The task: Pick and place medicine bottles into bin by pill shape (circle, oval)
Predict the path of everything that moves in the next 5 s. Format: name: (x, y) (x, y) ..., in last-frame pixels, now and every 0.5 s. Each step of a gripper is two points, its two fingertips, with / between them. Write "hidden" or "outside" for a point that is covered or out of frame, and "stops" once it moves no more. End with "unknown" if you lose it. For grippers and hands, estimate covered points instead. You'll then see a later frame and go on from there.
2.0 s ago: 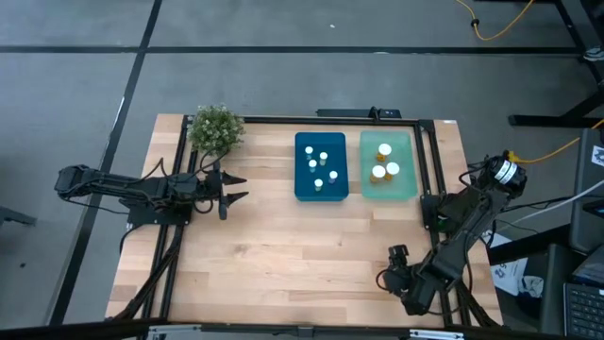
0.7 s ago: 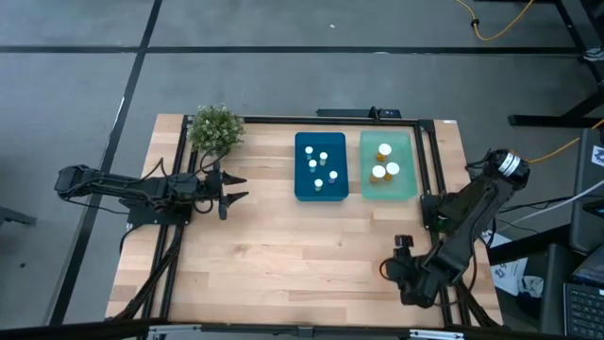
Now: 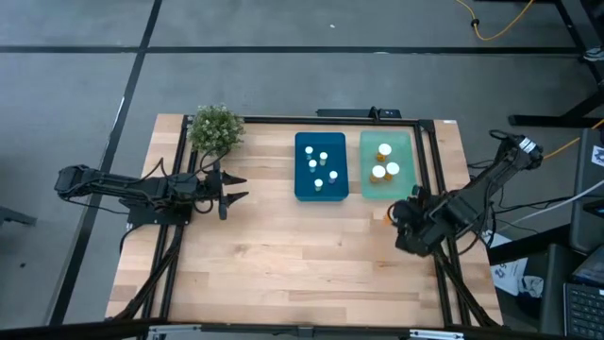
amber medicine bottle with white cap: (390, 218) (397, 182) hidden hidden hidden hidden (389, 186) hidden hidden (389, 186) (389, 186)
robot's right gripper: (392, 225)/(396, 212) (398, 189)/(406, 179) (387, 185)/(396, 177) (386, 188)/(394, 181) (384, 187)/(397, 177) (372, 180)/(383, 167) (358, 198)/(361, 181) (361, 211)/(361, 191) (372, 214)/(370, 196) (378, 212)/(375, 194) (377, 211)/(375, 193)

